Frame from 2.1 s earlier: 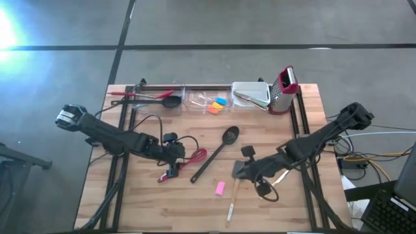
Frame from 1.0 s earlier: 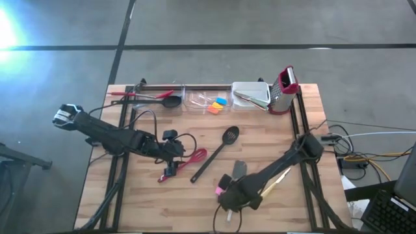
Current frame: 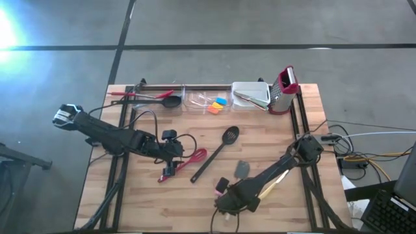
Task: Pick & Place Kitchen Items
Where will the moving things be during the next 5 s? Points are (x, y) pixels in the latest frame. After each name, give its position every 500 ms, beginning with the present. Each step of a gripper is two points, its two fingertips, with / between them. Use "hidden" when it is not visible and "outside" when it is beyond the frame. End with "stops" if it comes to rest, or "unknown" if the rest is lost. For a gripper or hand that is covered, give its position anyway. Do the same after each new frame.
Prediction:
gray spatula with wooden handle: (236, 187) (228, 173) (221, 160) (212, 125) (206, 83) (209, 72) (204, 81) (207, 87) (209, 93) (209, 96) (208, 97)
robot's left gripper: (184, 151)/(184, 161) (184, 151)/(184, 161) (183, 148)/(183, 159) (176, 141)/(177, 152) (168, 131)/(170, 142) (166, 128)/(168, 139) stops
robot's right gripper: (237, 198)/(236, 197) (240, 196)/(239, 195) (237, 174)/(236, 172) (211, 131)/(211, 129) (199, 78)/(200, 76) (204, 72)/(205, 71) (200, 79)/(200, 78) (202, 86)/(203, 86) (205, 91)/(205, 90) (203, 92)/(204, 90) (199, 92)/(201, 89)

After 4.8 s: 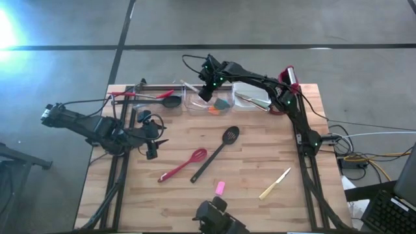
red slotted spoon: (185, 164) (185, 164) (185, 164) (185, 164) (185, 164) (184, 163) (183, 162) (182, 158) (169, 129) (163, 117) (158, 105)
robot's left gripper: (166, 127)/(168, 138) (165, 128)/(168, 138) (169, 138)/(171, 148) (171, 153)/(174, 162) (176, 162)/(180, 171) (176, 163)/(179, 171) (177, 165)/(178, 169) (174, 162)/(174, 164) (159, 129)/(159, 131) (144, 102)/(144, 105) (138, 94)/(139, 97)
robot's right gripper: (202, 93)/(204, 90) (197, 92)/(198, 89) (220, 102)/(221, 101) (237, 110)/(237, 109) (242, 115)/(242, 114) (244, 119)/(244, 118) (244, 118)/(245, 117) (245, 117)/(245, 116) stops

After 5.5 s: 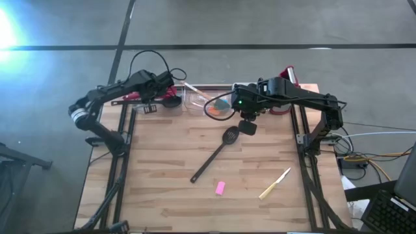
robot's left gripper: (145, 93)/(145, 95) (143, 95)/(143, 98) (138, 85)/(139, 95) (137, 79)/(141, 88) (163, 108)/(168, 116) (170, 132)/(173, 143) (166, 130)/(169, 141) stops
robot's right gripper: (243, 115)/(243, 114) (241, 115)/(241, 114) (240, 114)/(240, 113) (240, 114)/(240, 113) (240, 114)/(240, 114) (230, 143)/(230, 142) (236, 172)/(236, 171) (225, 185)/(223, 179) (220, 192)/(217, 183) (222, 194)/(219, 183) (221, 191)/(219, 185)

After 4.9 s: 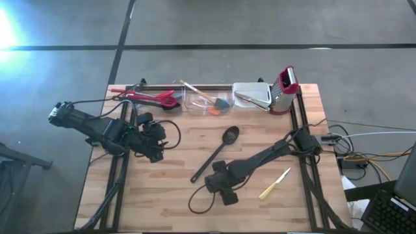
pink silicone brush with clear handle: (218, 196) (218, 196) (215, 166) (212, 122) (209, 99) (206, 101) (205, 106) (205, 108) stops
robot's right gripper: (221, 192)/(219, 185) (220, 189)/(220, 189) (223, 173)/(223, 173) (217, 122)/(217, 122) (215, 101)/(215, 101) (216, 106)/(216, 106) (216, 108)/(216, 107) (213, 107)/(215, 104) (222, 118)/(224, 114) (247, 165)/(248, 162) (259, 181)/(263, 179)

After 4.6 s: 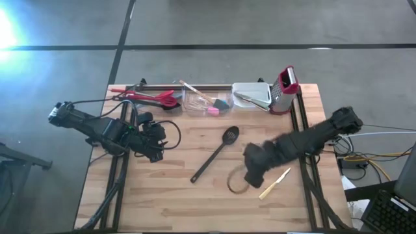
knife with pale yellow handle: (274, 185) (274, 185) (274, 185) (275, 185) (271, 176) (268, 168) (265, 160) (260, 124) (260, 101) (258, 94) (255, 93)
robot's right gripper: (252, 169)/(253, 167) (258, 187)/(263, 186) (262, 196)/(268, 196) (265, 196)/(270, 195) (263, 190)/(268, 190) (267, 188)/(270, 188) (270, 176)/(272, 175) (273, 137)/(275, 135) (278, 112)/(280, 110) (277, 108)/(278, 106) (267, 102)/(269, 100)

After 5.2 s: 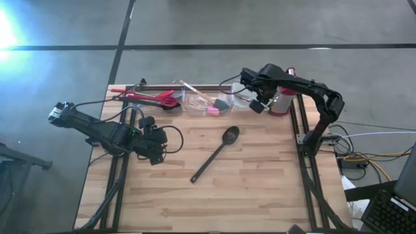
knife with pale yellow handle: (254, 93) (253, 99) stops
black slotted spoon: (218, 151) (218, 151) (218, 151) (218, 151) (218, 151) (218, 151) (218, 151) (218, 152) (218, 153) (212, 149) (189, 129)
robot's left gripper: (164, 133)/(167, 144) (164, 133)/(167, 144) (164, 133)/(167, 144) (164, 135)/(167, 146) (175, 141)/(178, 152) (194, 147)/(199, 156) (202, 151)/(207, 160) (206, 157)/(211, 165) (206, 160)/(208, 164) (197, 155)/(198, 159) (160, 125)/(161, 128)
robot's right gripper: (266, 101)/(267, 99) (263, 103)/(264, 101) (263, 108)/(264, 105) (261, 104)/(267, 97) (262, 110)/(268, 103) (261, 118)/(267, 110) (258, 119)/(264, 112) stops

